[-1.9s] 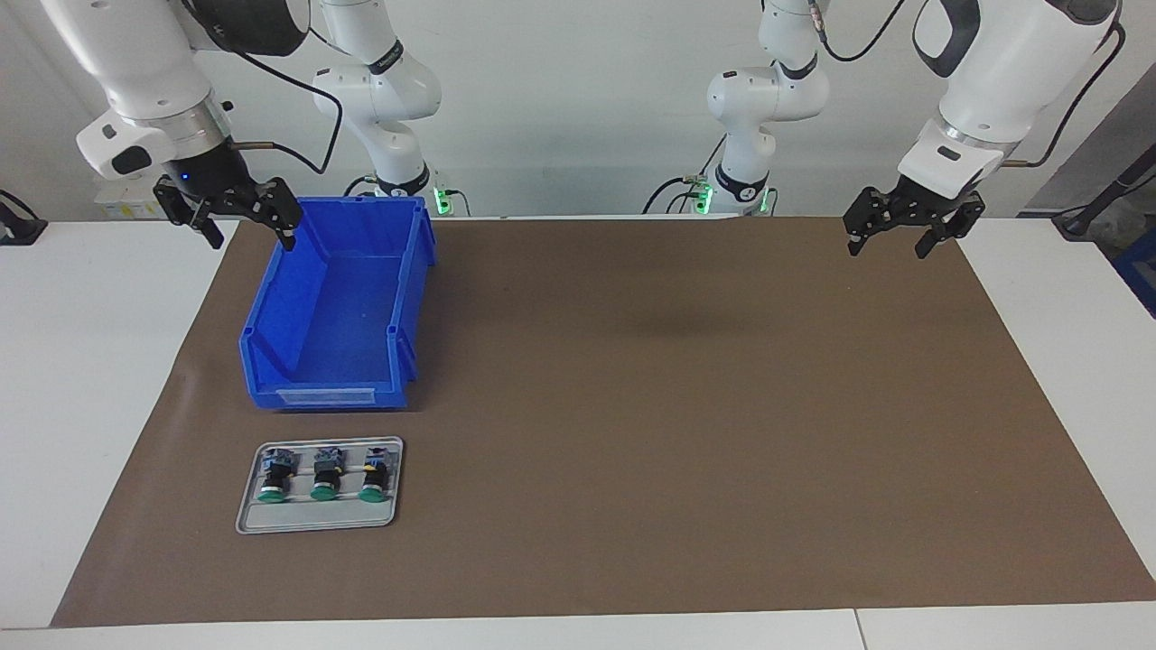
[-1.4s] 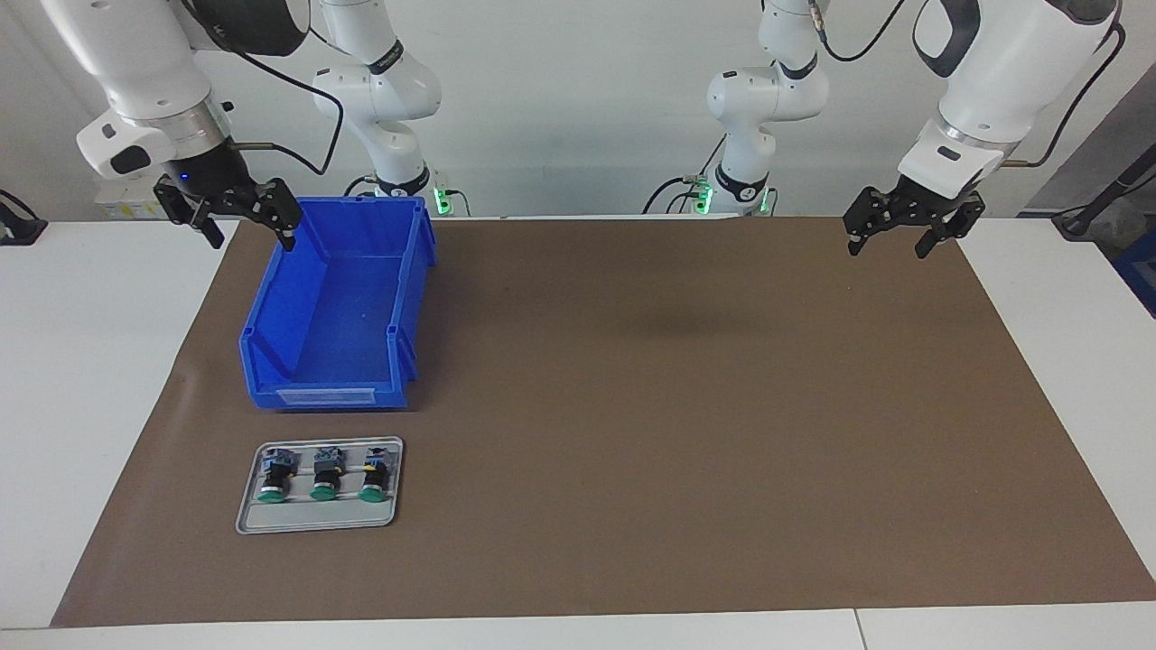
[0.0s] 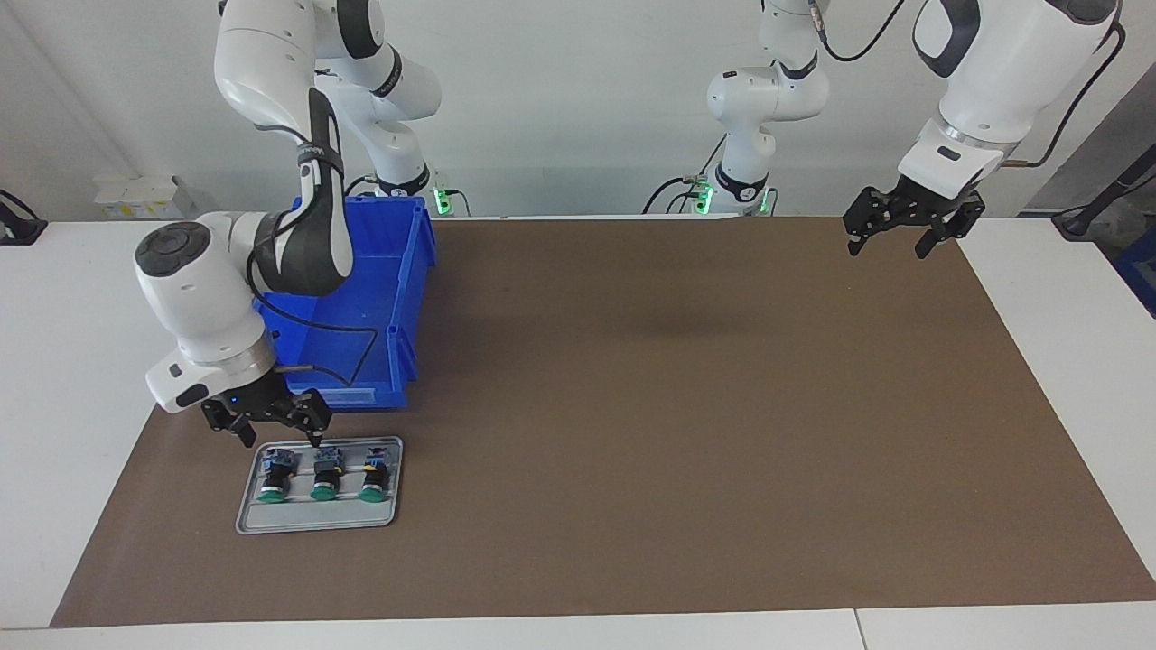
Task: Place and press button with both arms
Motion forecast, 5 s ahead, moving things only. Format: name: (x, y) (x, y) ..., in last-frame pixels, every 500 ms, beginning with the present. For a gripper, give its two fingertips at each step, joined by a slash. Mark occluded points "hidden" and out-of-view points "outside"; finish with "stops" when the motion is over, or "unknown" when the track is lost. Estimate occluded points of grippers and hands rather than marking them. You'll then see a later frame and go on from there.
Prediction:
green-capped push button: (327, 475) (327, 475) (327, 475) (325, 475) (317, 475) (301, 451) (375, 417) (506, 377) (595, 351) (629, 351) (657, 354)
robot's left gripper: (858, 249)/(921, 250) (858, 249)/(921, 250) (858, 249)/(921, 250) (858, 249)/(921, 250) (858, 249)/(921, 250) (858, 249)/(921, 250) (858, 249)/(921, 250) (858, 249)/(921, 250) (854, 247)/(918, 249) (849, 250)/(913, 253) (823, 253)/(888, 260)
robot's right gripper: (253, 442)/(315, 443) (289, 471)/(343, 468) (297, 473)/(346, 468) (299, 474)/(344, 470) (313, 476)/(338, 473) (278, 447)/(305, 449) (385, 407)/(403, 422) (521, 366)/(530, 386) (626, 349)/(634, 367) (658, 347)/(666, 363) (658, 347)/(666, 365)

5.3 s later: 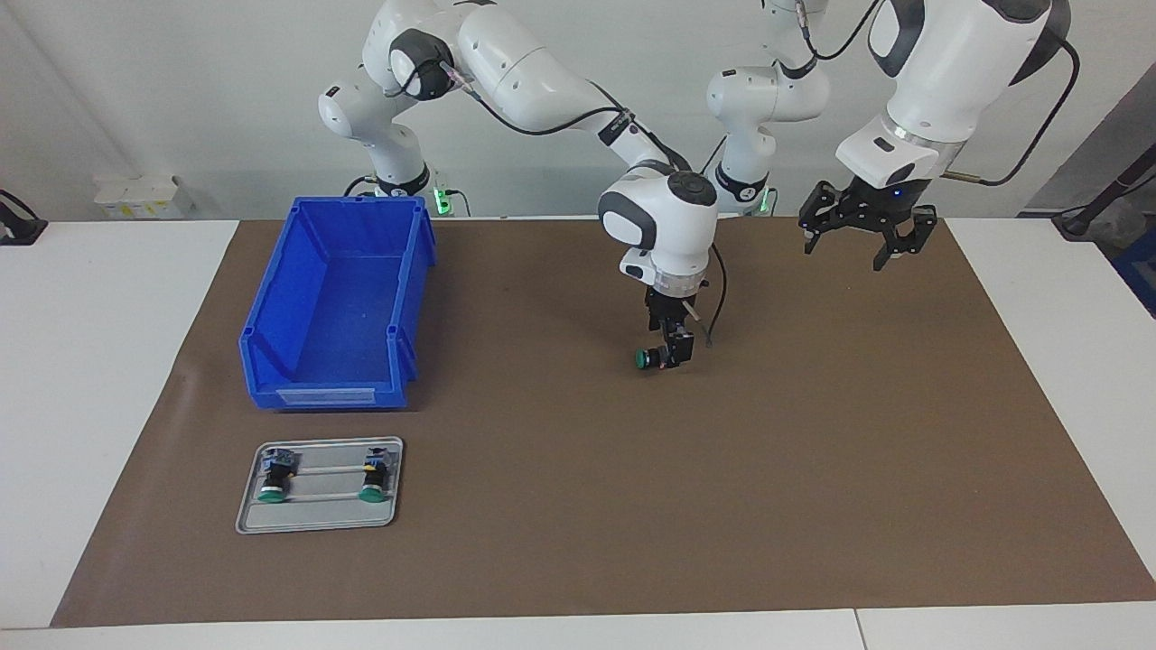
robot's left gripper: (813, 248)/(877, 263) (771, 263)/(830, 287) (694, 304)/(736, 337) (674, 316)/(692, 344) (664, 323)/(677, 345) (647, 335)/(666, 369) (644, 345)/(664, 381) (657, 345)/(681, 382) (657, 344)/(680, 381) (683, 354)/(713, 390) (726, 365)/(763, 400)
robot's right gripper: (655, 333)/(672, 366) (598, 327)/(626, 360) (460, 328)/(500, 357) (321, 322)/(370, 347) (236, 274)/(299, 287) (217, 222)/(280, 235) (235, 232)/(297, 244) (251, 235)/(315, 245) (246, 243)/(313, 250) stops

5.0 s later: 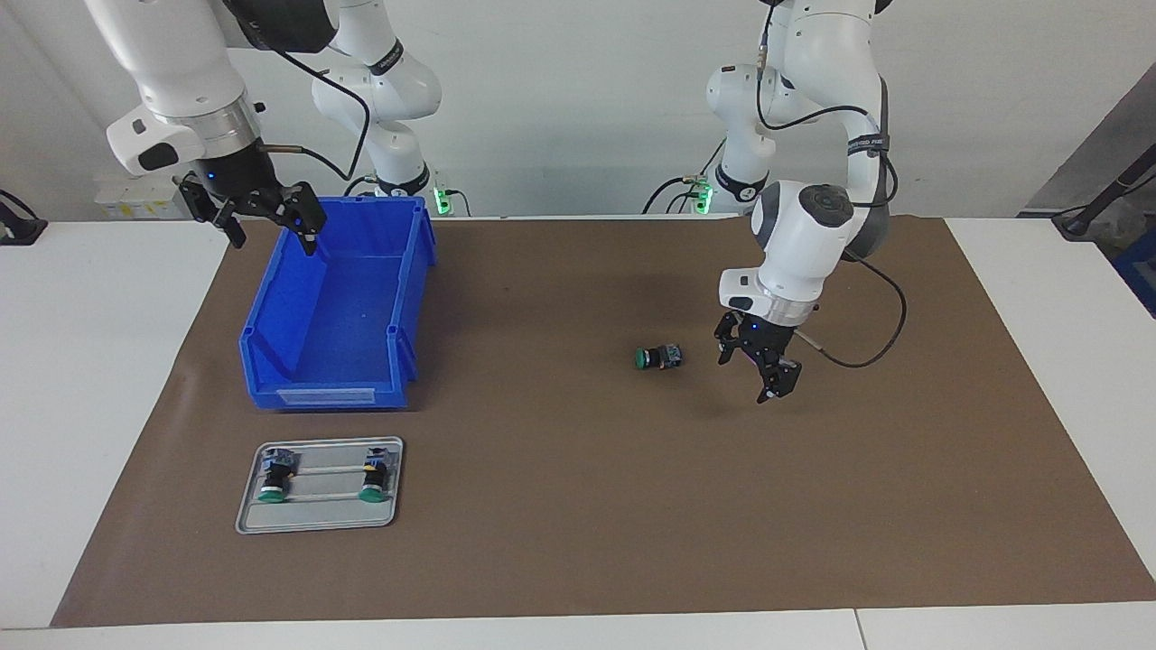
robot's left gripper: (726, 365)/(762, 400) (751, 370)/(792, 403) (785, 374)/(831, 405) (794, 374)/(841, 404) (794, 374)/(841, 404) (794, 374)/(841, 404) (794, 374)/(841, 404) (763, 371)/(806, 404) (695, 354)/(728, 390) (670, 336)/(697, 374) (647, 327)/(669, 365)

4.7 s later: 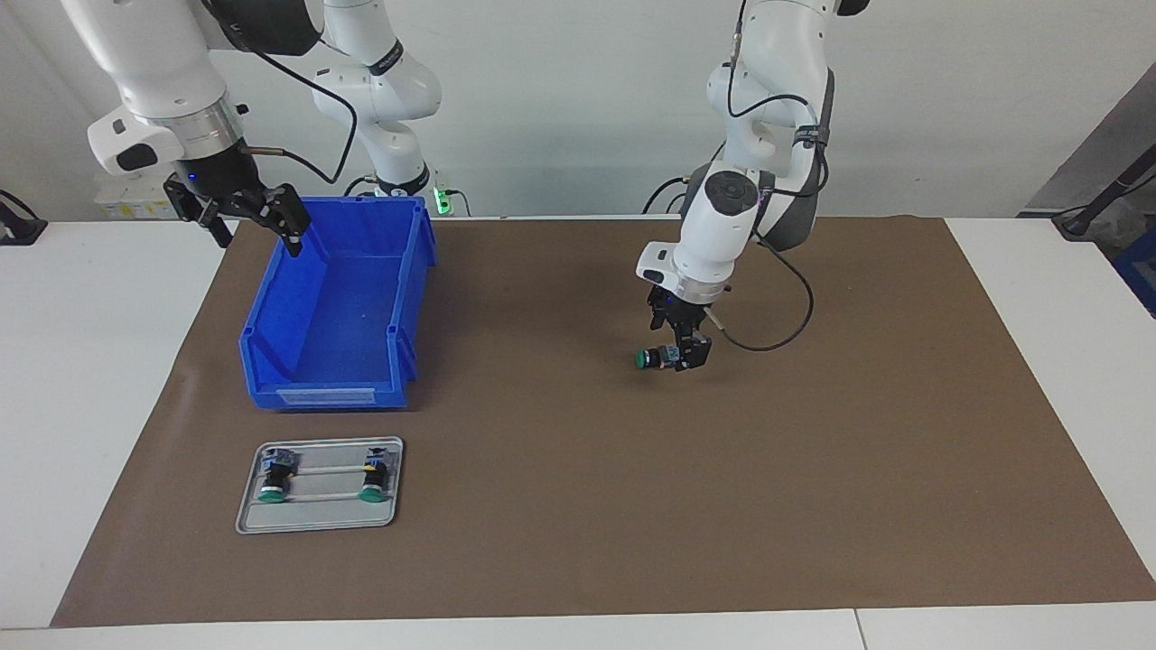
green-capped push button: (659, 358) (659, 358) (659, 358) (659, 358) (659, 358) (657, 357) (656, 356) (662, 359) (668, 362) (685, 360) (705, 357)
robot's left gripper: (655, 330)/(679, 368) (644, 326)/(664, 364) (642, 335)/(660, 372) (637, 338)/(655, 375) (636, 342)/(651, 376) (636, 349)/(648, 374) (640, 355)/(648, 372) (646, 356)/(653, 369) (648, 360)/(657, 374) (686, 366)/(696, 382) (706, 366)/(715, 383)

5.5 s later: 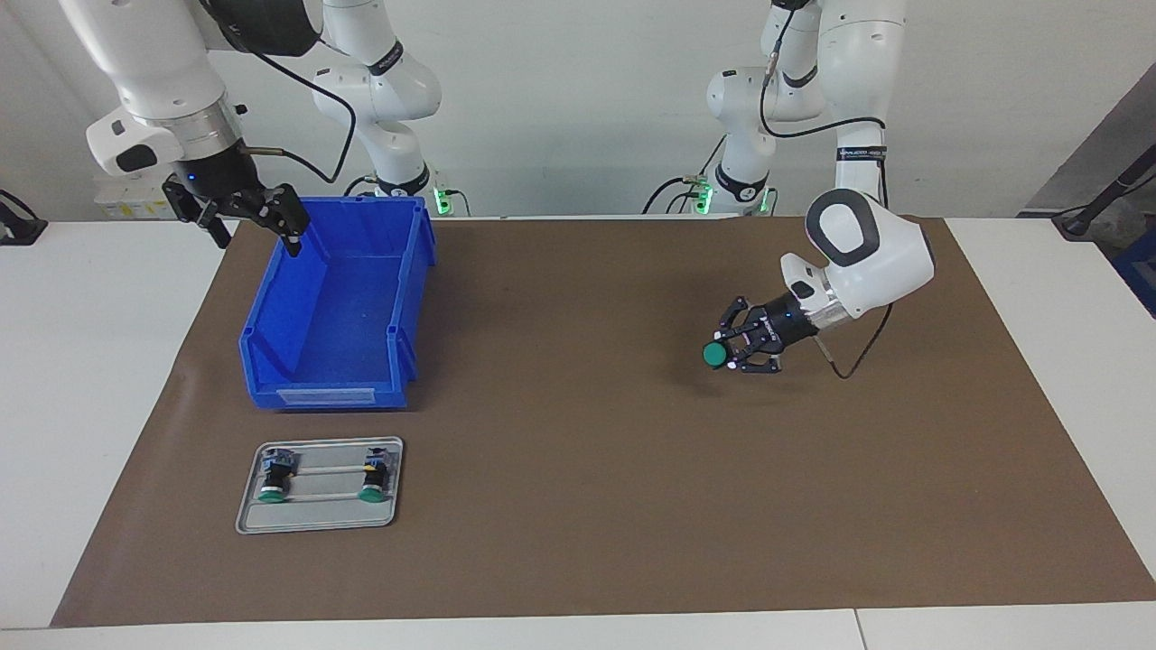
green-capped push button: (724, 354) (722, 342) (724, 331) (724, 325) (694, 324) (665, 323) (645, 320) (640, 316) (636, 310) (632, 305) (627, 301)
robot's left gripper: (709, 352)/(717, 368) (695, 336)/(702, 351) (710, 326)/(716, 341) (714, 317)/(721, 332) (686, 319)/(693, 335) (645, 322)/(651, 337) (631, 315)/(636, 329) (627, 311)/(631, 325) (624, 305)/(629, 318) (619, 295)/(622, 309) (616, 293)/(619, 306)

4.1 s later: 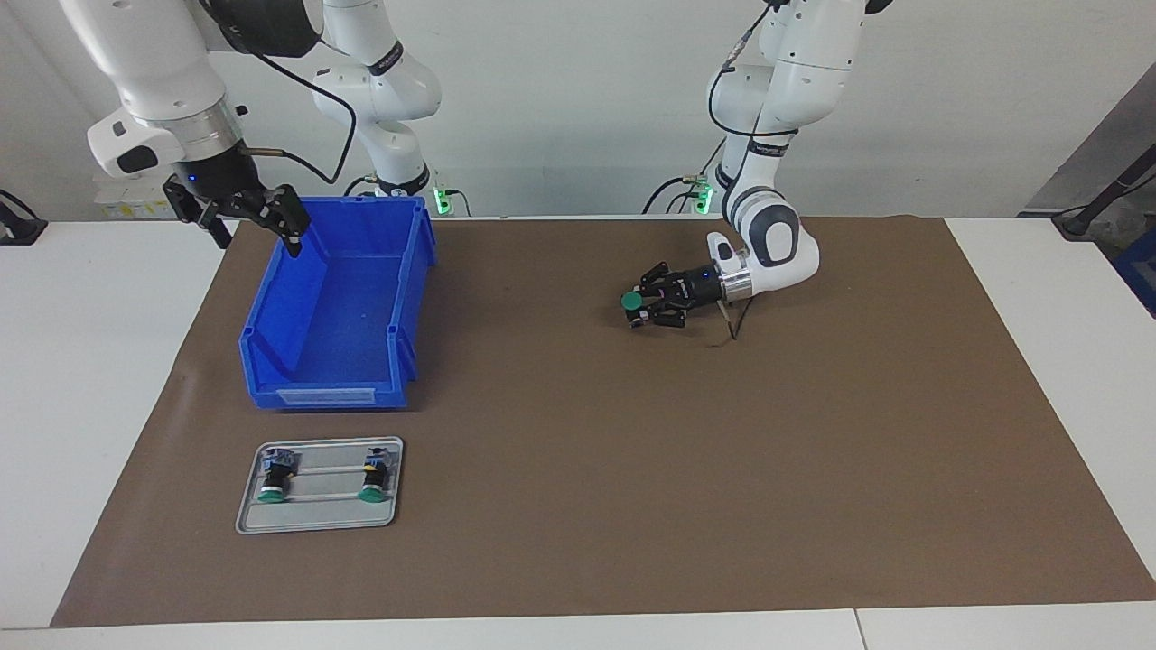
green-capped push button: (636, 309) (631, 305) (626, 300) (634, 321) (633, 354) (629, 389) (624, 379) (620, 361) (620, 353) stops
robot's left gripper: (624, 303)/(628, 317) (618, 295)/(621, 308) (616, 293)/(619, 306) (621, 314)/(626, 327) (626, 361)/(635, 377) (619, 393)/(630, 410) (603, 374)/(612, 394) (608, 349)/(616, 367) (612, 340)/(621, 359) (612, 334)/(625, 362) (612, 330)/(627, 364)

